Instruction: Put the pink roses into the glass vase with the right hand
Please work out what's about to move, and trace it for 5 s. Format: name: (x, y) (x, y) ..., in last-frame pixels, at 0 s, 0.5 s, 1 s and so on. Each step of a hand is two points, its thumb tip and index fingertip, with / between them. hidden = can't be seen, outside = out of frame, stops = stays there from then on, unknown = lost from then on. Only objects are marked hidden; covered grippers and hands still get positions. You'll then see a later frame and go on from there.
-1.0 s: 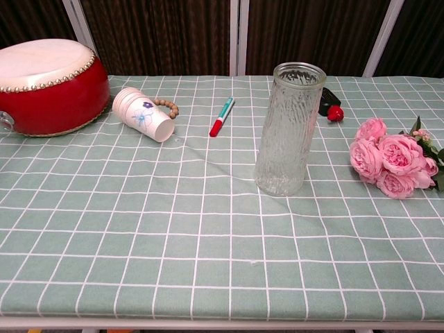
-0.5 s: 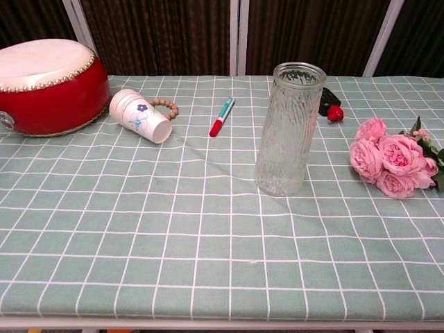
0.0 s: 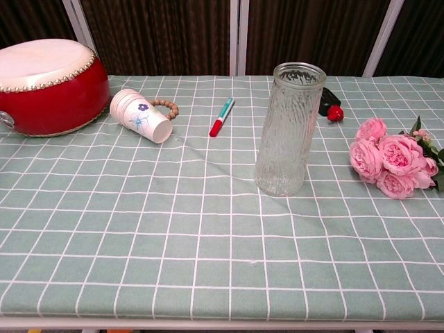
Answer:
pink rose bouquet: (402, 159) (402, 159) (403, 159) (401, 161) (406, 160) (416, 139) (425, 17) (369, 6) (332, 12) (352, 8) (352, 33)
right robot hand: outside (436, 185)/(393, 124) (431, 187)/(387, 126) (421, 186)/(382, 133) (422, 180)/(384, 131) (434, 160)/(404, 105) outside outside outside outside (364, 31)/(361, 10)

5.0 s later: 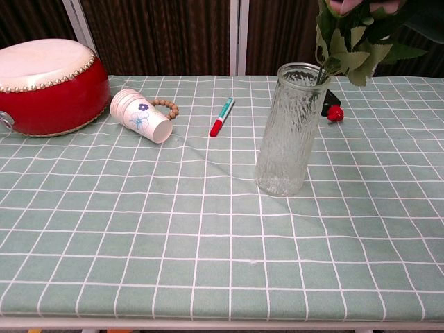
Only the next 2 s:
pink rose bouquet: (352, 33) (330, 38) (306, 40) (297, 42) (297, 42)
right robot hand: (364, 31)/(361, 10) (335, 33)/(340, 14) (372, 47)/(386, 22) (427, 62)/(441, 35) outside

